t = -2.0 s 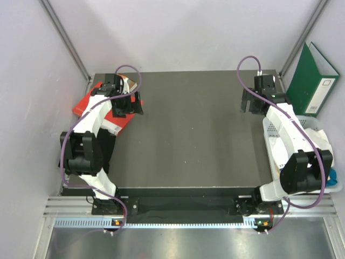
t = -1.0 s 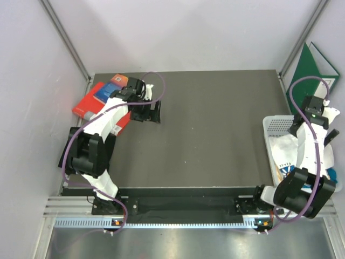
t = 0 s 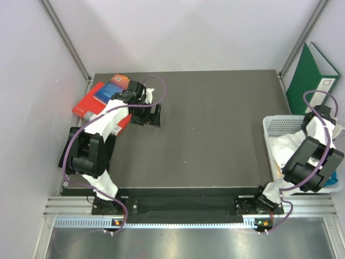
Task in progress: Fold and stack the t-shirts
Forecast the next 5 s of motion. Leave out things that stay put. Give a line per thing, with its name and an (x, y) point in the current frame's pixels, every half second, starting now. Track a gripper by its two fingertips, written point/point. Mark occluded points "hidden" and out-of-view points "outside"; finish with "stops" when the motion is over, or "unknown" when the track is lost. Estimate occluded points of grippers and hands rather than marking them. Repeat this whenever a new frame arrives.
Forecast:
white t-shirt with daisy print: (299, 150) (290, 127) (248, 107) (169, 126) (204, 118) (209, 113) (196, 125) (196, 125) (196, 125) (218, 104) (240, 92)
robot's left gripper: (144, 125)/(160, 126) (143, 121)/(159, 123) (131, 110)/(149, 111) (116, 103)/(136, 103) (116, 104)/(136, 103) (117, 106)/(136, 105) (116, 107)/(136, 107) (122, 111)/(141, 110) (123, 112)/(142, 111) stops
robot's right gripper: (315, 160)/(316, 160) (308, 118)/(308, 118) (240, 90)/(241, 90) (183, 111)/(183, 110) (221, 103)/(221, 103) (202, 106)/(203, 106) (189, 119)/(206, 112) (217, 114)/(230, 114) (219, 121)/(220, 121) (238, 68)/(238, 68) (268, 36)/(269, 36)

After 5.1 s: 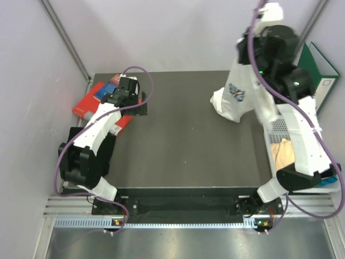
white t-shirt with daisy print: (244, 92) (192, 119) (190, 123) (190, 123) (190, 123) (189, 122) (184, 118) (178, 113) (174, 111) stops
robot's left gripper: (125, 113)/(143, 113) (113, 111)/(132, 109) (145, 129)/(161, 126) (167, 140)/(179, 136) (176, 132)/(176, 132) (166, 109)/(166, 109) (137, 103)/(137, 103) (135, 80)/(135, 80) (129, 88)/(137, 76) (148, 100)/(156, 92) (146, 103)/(156, 95)
robot's right gripper: (238, 45)/(238, 45) (146, 134)/(153, 129) (197, 94)/(211, 92) (206, 100)/(220, 98) (209, 107)/(222, 105) (212, 111)/(225, 109) (220, 105)/(234, 107) (216, 105)/(229, 109) (216, 100)/(227, 104) stops

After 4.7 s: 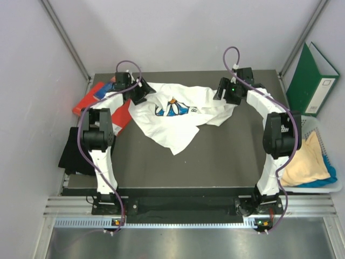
robot's left gripper: (147, 99)/(155, 92) (148, 104)/(155, 99) (152, 83)/(152, 83) (143, 68)/(145, 65) (147, 97)/(155, 86) (151, 98)/(159, 88) (156, 91)/(157, 90) (153, 88)/(153, 88) (146, 74)/(146, 74) (146, 80)/(146, 80) (146, 82)/(146, 82)
robot's right gripper: (215, 98)/(227, 102) (216, 99)/(228, 102) (216, 105)/(228, 108) (216, 107)/(228, 110) (217, 107)/(229, 110) (218, 106)/(230, 109) (222, 105)/(234, 109) (235, 99)/(247, 106) (227, 100)/(236, 107) (225, 89)/(232, 97) (223, 88)/(223, 88)

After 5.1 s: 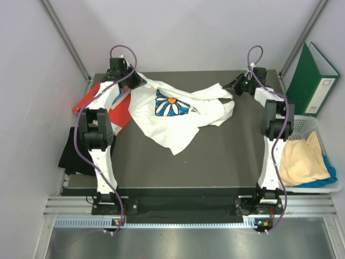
white t-shirt with daisy print: (173, 110) (176, 107) (177, 120) (174, 122) (173, 121) (170, 121) stops
robot's left gripper: (146, 82)/(146, 82) (136, 77)/(136, 77) (127, 109)/(127, 109) (127, 116)/(127, 116) (128, 120)/(128, 120) (123, 129)/(134, 123) (123, 137)/(138, 129) (123, 140)/(139, 134) (131, 152)/(143, 141) (135, 158)/(141, 142) (138, 155)/(142, 141)
robot's right gripper: (222, 88)/(222, 88) (229, 77)/(229, 77) (221, 133)/(227, 138) (221, 140)/(230, 145) (210, 149)/(216, 152) (209, 145)/(209, 145) (220, 129)/(220, 129) (220, 128)/(220, 128) (218, 122)/(219, 122) (217, 115)/(217, 115) (216, 115)/(216, 115)

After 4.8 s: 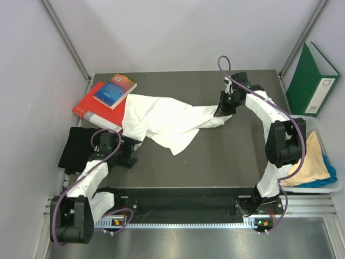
white t-shirt with daisy print: (169, 119) (169, 119) (169, 113) (168, 99) (170, 97) (174, 123) (181, 125) (182, 125) (182, 136) (182, 139) (182, 139)
robot's left gripper: (137, 159)/(141, 142) (136, 131)/(136, 131) (120, 86)/(120, 86) (103, 62)/(103, 62) (67, 53)/(67, 53) (101, 43)/(101, 43) (135, 82)/(135, 82) (137, 89)/(137, 89) (135, 114)/(135, 114) (141, 136)/(141, 136) (131, 134)/(148, 129)
robot's right gripper: (216, 116)/(216, 116) (216, 119)/(216, 119) (223, 102)/(223, 102) (240, 73)/(240, 73) (286, 69)/(286, 69) (262, 84)/(262, 84) (241, 84)/(241, 84) (236, 83)/(236, 83) (237, 102)/(237, 102) (233, 122)/(234, 122) (229, 110)/(244, 113)

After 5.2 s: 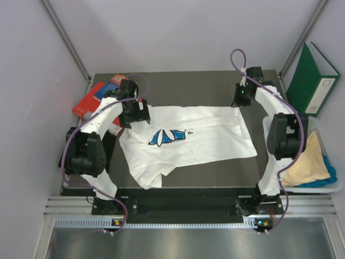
white t-shirt with daisy print: (182, 139) (182, 139) (182, 139) (182, 139) (182, 139) (182, 140) (182, 140) (182, 140) (182, 139) (181, 135) (180, 131)
robot's left gripper: (132, 127)/(149, 123) (135, 123)/(152, 119) (137, 113)/(153, 109) (146, 112)/(146, 112) (141, 114)/(141, 114) (125, 143)/(136, 139) (135, 112)/(135, 112) (148, 124)/(148, 124) (148, 119)/(148, 119) (152, 103)/(152, 103) (131, 87)/(149, 81)
robot's right gripper: (232, 106)/(234, 106) (223, 114)/(223, 114) (233, 100)/(233, 100) (240, 99)/(240, 99) (231, 102)/(231, 102) (221, 116)/(221, 116) (221, 113)/(221, 113) (223, 110)/(223, 110) (228, 106)/(228, 106) (233, 100)/(236, 101) (233, 121)/(251, 123)

